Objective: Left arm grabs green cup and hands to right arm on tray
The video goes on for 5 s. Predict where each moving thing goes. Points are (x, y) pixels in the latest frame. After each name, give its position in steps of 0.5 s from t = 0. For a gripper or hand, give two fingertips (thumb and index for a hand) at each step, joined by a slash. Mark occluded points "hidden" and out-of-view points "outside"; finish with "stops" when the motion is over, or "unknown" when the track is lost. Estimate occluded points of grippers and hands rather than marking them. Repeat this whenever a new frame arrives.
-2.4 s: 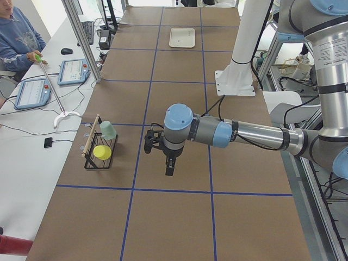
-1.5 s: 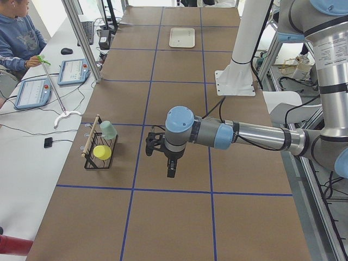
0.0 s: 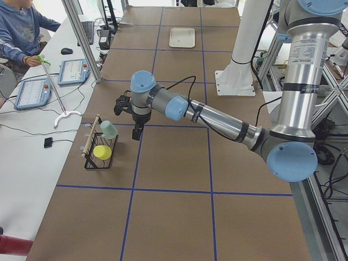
human hand on the left: (39, 58)/(41, 60) (42, 50)/(45, 52) (44, 43)/(48, 44) (46, 38)/(50, 39) stops
human hand on the right: outside outside outside (47, 31)/(52, 32) (44, 23)/(48, 25) (40, 15)/(44, 17) (29, 7)/(31, 5) (27, 6)/(28, 2) (27, 6)/(29, 3) stops
robot's left gripper: (129, 130)/(135, 116) (116, 116)/(122, 103) (107, 116)/(114, 104) (103, 118)/(109, 107) (103, 123)/(109, 111) (104, 125)/(109, 113) (105, 128)/(109, 116) (105, 130)/(110, 118) (105, 130)/(109, 118) (103, 133)/(108, 121) (103, 132)/(107, 120)

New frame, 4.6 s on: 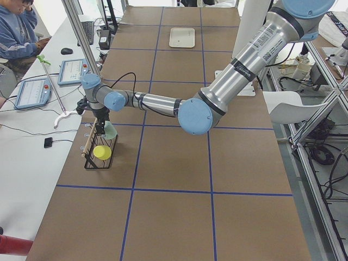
pale green cup: (108, 130) (109, 130) (108, 126) (107, 122) (113, 108) (119, 95) (125, 81) hidden hidden hidden hidden
human hand on the left: (46, 39)/(49, 39) (46, 39)/(49, 39) (46, 39)/(50, 39) (46, 39)/(50, 39) (46, 38)/(50, 39) (46, 38)/(50, 39) (46, 37)/(50, 39) (40, 32)/(44, 34) (33, 26)/(36, 27) (16, 8)/(20, 7) (32, 24)/(36, 25)
human hand on the right: (28, 8)/(30, 4) (28, 8)/(30, 4) (28, 7)/(30, 4) (28, 7)/(30, 3) (29, 7)/(31, 3) (30, 7)/(32, 4) (31, 8)/(33, 4) (39, 22)/(43, 21) (46, 34)/(51, 35) (47, 35)/(51, 36) (44, 33)/(48, 35)
robot's left gripper: (103, 133)/(108, 121) (103, 131)/(107, 121) (103, 128)/(105, 120) (100, 122)/(102, 113) (97, 115)/(100, 107) (101, 103)/(103, 95) (127, 77)/(127, 68) (148, 56)/(146, 46) (156, 45)/(152, 35) (165, 36)/(160, 26) (175, 28)/(169, 20)
robot's right gripper: (179, 7)/(179, 3) (179, 7)/(179, 3) (179, 7)/(179, 3) (179, 7)/(179, 3) (179, 7)/(179, 3) (179, 7)/(178, 3) (176, 8)/(175, 5) (170, 18)/(170, 18) (168, 22)/(169, 25) (171, 20)/(172, 26) (173, 13)/(174, 21)

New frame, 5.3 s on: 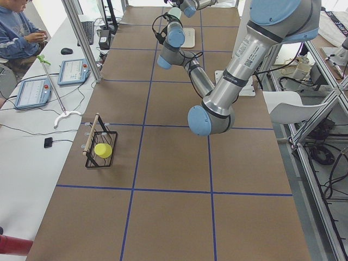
pale green cup: (175, 14) (175, 14) (175, 14) (176, 13) (177, 13) (179, 13) (180, 13) (182, 13) (182, 15) hidden hidden
human hand on the left: (42, 33)/(46, 35) (41, 34)/(45, 36) (39, 34)/(43, 36) (25, 21)/(30, 21) (12, 8)/(17, 7) (11, 7)/(16, 6) (11, 7)/(15, 6) (11, 7)/(15, 6) (11, 7)/(16, 6) stops
robot's left gripper: (175, 25)/(169, 16) (176, 26)/(170, 17) (176, 24)/(169, 16) (179, 24)/(172, 16) (179, 23)/(172, 15) (180, 23)/(173, 15) (182, 25)/(172, 14) (181, 27)/(171, 15) (174, 37)/(167, 23) (166, 43)/(160, 27) (161, 53)/(157, 37)
robot's right gripper: (175, 11)/(177, 22) (177, 11)/(179, 24) (178, 12)/(180, 26) (178, 12)/(180, 25) (180, 13)/(182, 23) (181, 16)/(182, 21) (182, 17)/(182, 18) (183, 18)/(183, 19) (183, 27)/(183, 28) (175, 24)/(175, 24) (173, 23)/(173, 23)

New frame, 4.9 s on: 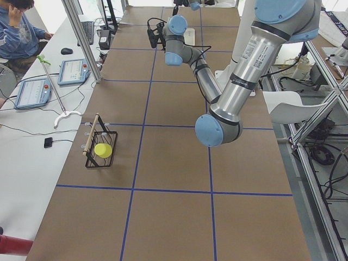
human hand on the left: (12, 8)/(17, 8) (12, 9)/(18, 9) (12, 9)/(18, 9) (12, 9)/(17, 9) (10, 8)/(15, 8) (30, 24)/(35, 25) (45, 37)/(49, 39) (44, 43)/(48, 42) stops
robot's left gripper: (162, 50)/(158, 34) (161, 61)/(158, 47) (163, 63)/(161, 49) (163, 63)/(161, 49) (164, 63)/(161, 49) (163, 72)/(163, 59) (162, 92)/(166, 80) (155, 132)/(161, 116) (154, 180)/(159, 160) (168, 200)/(170, 178) (170, 205)/(171, 183)
robot's right gripper: (173, 23)/(173, 23) (176, 24)/(176, 24) (181, 28)/(181, 28) (182, 30)/(182, 30) (182, 30)/(181, 28) (178, 22)/(178, 19) (177, 13)/(176, 10) (178, 6)/(176, 2) (178, 4)/(177, 0) (175, 3)/outside (174, 2)/outside

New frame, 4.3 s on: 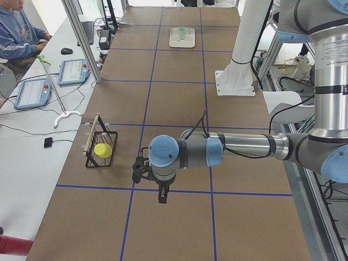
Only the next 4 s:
robot's left gripper: (164, 197)/(167, 175) (170, 203)/(171, 181) (170, 204)/(170, 182) (172, 205)/(172, 183) (173, 206)/(172, 184) (172, 202)/(170, 181) (172, 198)/(170, 177) (172, 197)/(170, 177) (169, 197)/(168, 177)

